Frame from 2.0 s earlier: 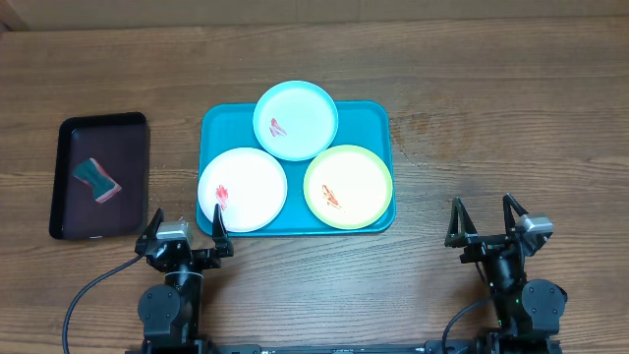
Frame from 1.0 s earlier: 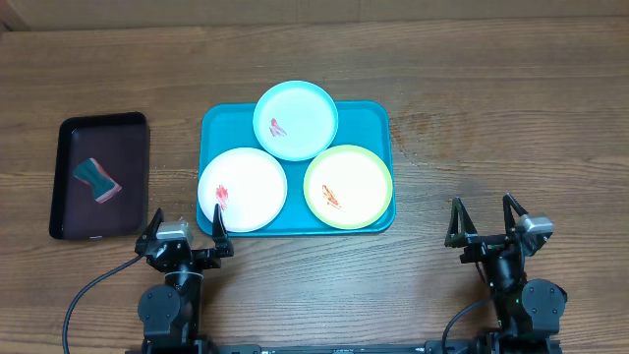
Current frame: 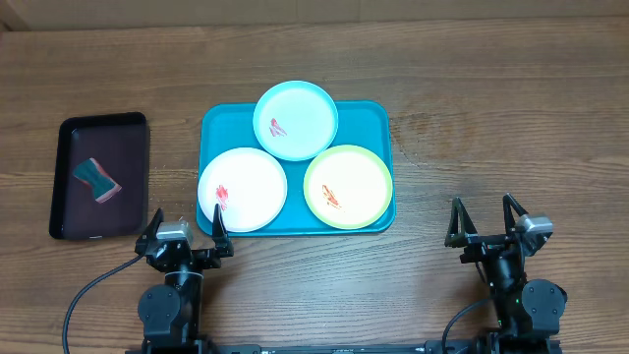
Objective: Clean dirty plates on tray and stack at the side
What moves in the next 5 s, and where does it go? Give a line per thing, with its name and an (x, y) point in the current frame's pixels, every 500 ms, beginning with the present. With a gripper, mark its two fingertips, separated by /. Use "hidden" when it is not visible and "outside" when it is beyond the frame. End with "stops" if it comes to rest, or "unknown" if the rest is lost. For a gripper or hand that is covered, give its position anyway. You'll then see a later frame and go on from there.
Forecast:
left gripper: (159, 208)/(217, 205) (159, 208)/(217, 205) (159, 208)/(217, 205) (159, 204)/(219, 207) (158, 197)/(223, 212) (167, 175)/(219, 201) (192, 129)/(204, 169) (164, 98)/(179, 139) (123, 133)/(108, 159) (111, 149)/(92, 172) (106, 161)/(88, 184)

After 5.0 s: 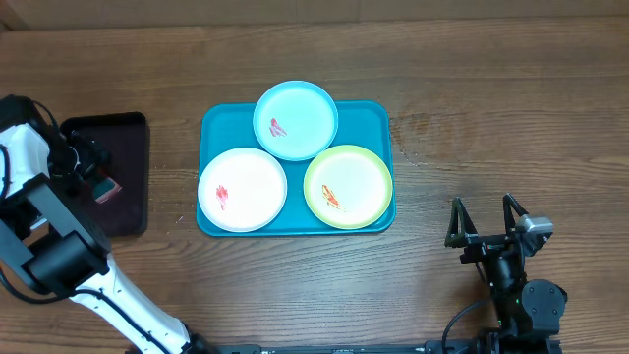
green and pink sponge: (96, 180) (96, 180) (96, 180) (97, 181) (100, 184) hidden (98, 184) (94, 180) (94, 158) (116, 171) (125, 179)
left gripper: (106, 161)/(88, 184) (105, 159)/(87, 182) (106, 164)/(90, 185) (109, 169)/(93, 188) (111, 175)/(96, 191) (114, 176)/(98, 195) (116, 170)/(96, 193) (100, 171)/(86, 181) (99, 150)/(86, 162) (119, 163)/(108, 175) (129, 171)/(118, 183)

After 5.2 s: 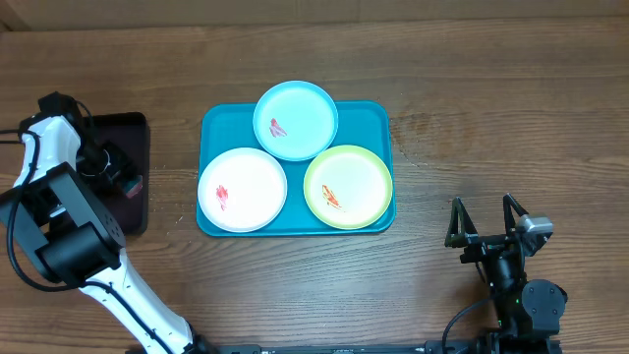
green and pink sponge: (126, 180) (117, 178) (109, 177) (100, 175) hidden (55, 157) (39, 134) hidden hidden hidden (174, 138)
left gripper: (131, 172)/(120, 184) (122, 170)/(110, 180) (112, 168)/(101, 177) (103, 165)/(91, 173) (77, 110)/(65, 120) (66, 142)/(60, 153) (47, 125)/(41, 139) (68, 133)/(59, 144) (95, 130)/(83, 138) (90, 98)/(75, 108) (137, 113)/(126, 125)

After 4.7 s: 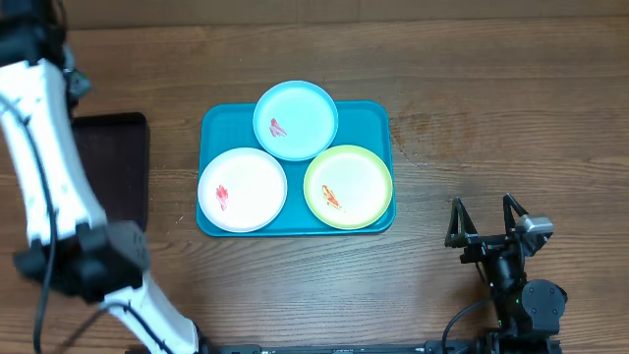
green and pink sponge: hidden (174, 138) (257, 168) (255, 174) (254, 180) stops
left gripper: (83, 85)/(67, 96) (174, 132)/(165, 144) (261, 164)/(250, 171) (238, 140)/(212, 155) (214, 115)/(174, 139) (200, 100)/(152, 130) (202, 99)/(154, 129) (203, 99)/(155, 129) (203, 98)/(155, 129) (201, 103)/(158, 131) (202, 113)/(163, 138)
right gripper: (456, 198)/(507, 194) (456, 198)/(507, 194) (456, 198)/(507, 194) (459, 196)/(511, 192) (463, 194)/(515, 190) (469, 209)/(521, 183) (492, 216)/(555, 179) (421, 163)/(421, 131) (326, 154)/(313, 124) (284, 174)/(281, 151) (285, 184)/(283, 166)

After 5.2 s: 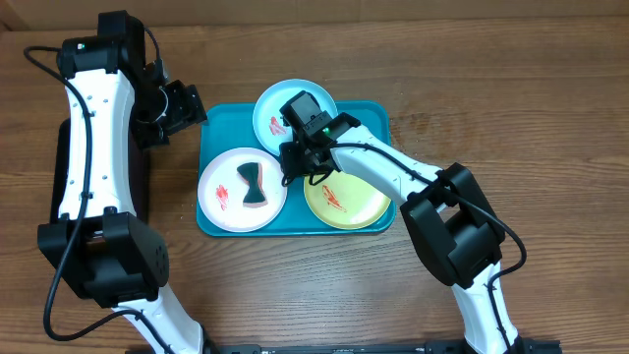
green and pink sponge: (253, 184) (253, 184) (253, 184) (253, 184) (253, 184) (248, 188) (220, 193) (243, 184) (245, 177) (215, 176) (238, 175)
left gripper: (203, 117)/(165, 143) (202, 122)/(170, 144) (244, 155)/(213, 169) (257, 173)/(232, 186) (259, 178)/(239, 189) (254, 182)/(240, 190) (227, 187)/(213, 193) (247, 179)/(236, 187) (250, 173)/(238, 181) (222, 172)/(208, 177) (245, 169)/(231, 177)
right gripper: (284, 185)/(283, 167) (281, 192)/(281, 174) (280, 195)/(281, 177) stops

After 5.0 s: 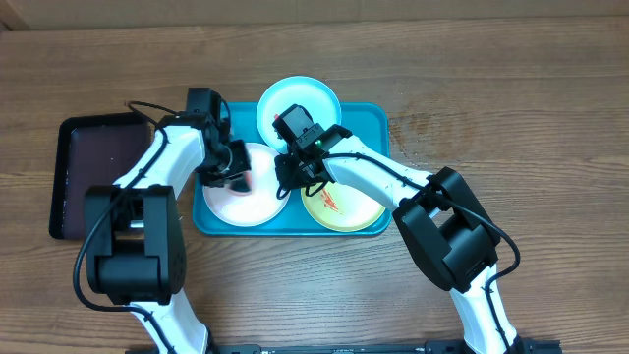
green and pink sponge: (238, 175) (261, 179) (266, 185) (270, 191) (245, 191) (221, 191) (200, 165) (129, 176) (85, 184) (82, 187) (81, 189)
white plate: (246, 185) (247, 190) (247, 190) (248, 190) (243, 189) (239, 189) (246, 190) (237, 161) (236, 141) (244, 134) (252, 128)
left gripper: (245, 169)/(231, 177) (265, 173)/(255, 183) (270, 178)/(259, 188) (274, 184)/(263, 194) (251, 185)/(239, 193) (227, 185)/(214, 192) (208, 160)/(195, 166) (132, 169)/(121, 178) (85, 176)/(76, 186) (83, 178)/(73, 188) (81, 180)/(71, 190)
right gripper: (279, 197)/(281, 179) (279, 196)/(281, 178) (280, 196)/(282, 178) (281, 196)/(283, 178) (278, 198)/(280, 180) (276, 200)/(277, 182) (278, 198)/(279, 180) (271, 176)/(271, 162) (271, 159)/(269, 148) (279, 150)/(277, 139) (285, 143)/(283, 132)

